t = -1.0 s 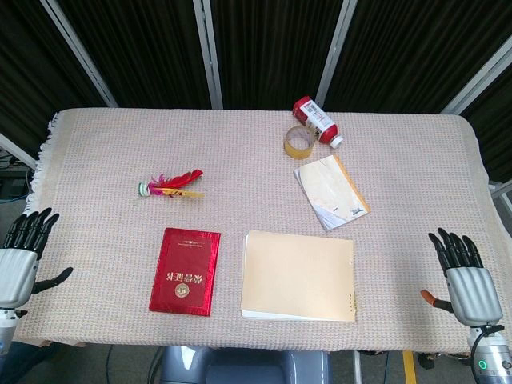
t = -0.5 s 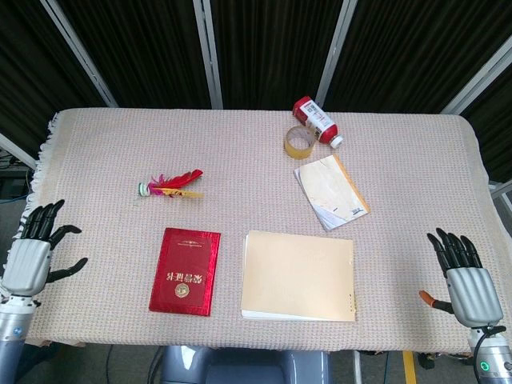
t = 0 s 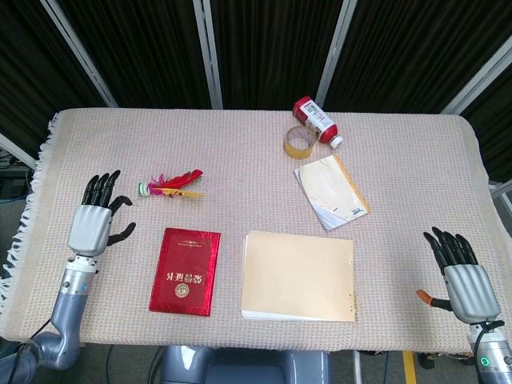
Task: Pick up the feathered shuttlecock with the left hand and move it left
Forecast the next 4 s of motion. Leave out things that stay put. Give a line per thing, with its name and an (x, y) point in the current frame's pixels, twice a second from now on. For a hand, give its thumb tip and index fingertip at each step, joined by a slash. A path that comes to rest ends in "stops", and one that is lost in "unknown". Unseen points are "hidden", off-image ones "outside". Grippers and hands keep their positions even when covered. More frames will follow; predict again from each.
colorful feathered shuttlecock: (170, 186) (170, 186) (170, 186) (170, 186) (168, 185) (152, 195) (136, 219) (136, 229) (134, 228)
left hand: (134, 224)/(131, 204) (157, 208)/(156, 188) (183, 202)/(183, 186) (189, 199)/(191, 188) (184, 194)/(184, 188) (149, 193)/(150, 186) (126, 203)/(126, 181) (130, 223)/(123, 178) (118, 242)/(106, 189)

